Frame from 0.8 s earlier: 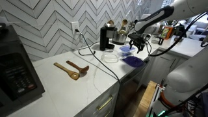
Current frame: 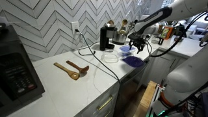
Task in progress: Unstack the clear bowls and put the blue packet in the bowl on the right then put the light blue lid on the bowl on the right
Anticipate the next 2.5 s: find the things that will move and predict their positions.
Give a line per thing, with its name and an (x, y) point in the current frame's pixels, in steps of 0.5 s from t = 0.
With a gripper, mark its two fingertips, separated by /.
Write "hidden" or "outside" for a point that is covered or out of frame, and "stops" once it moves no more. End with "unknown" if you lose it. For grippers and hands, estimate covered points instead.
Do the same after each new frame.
gripper: (137, 54)/(130, 50) (138, 54)/(131, 51) (139, 54)/(131, 51) (140, 54)/(132, 51) (140, 51)/(132, 48) (139, 45)/(130, 44)

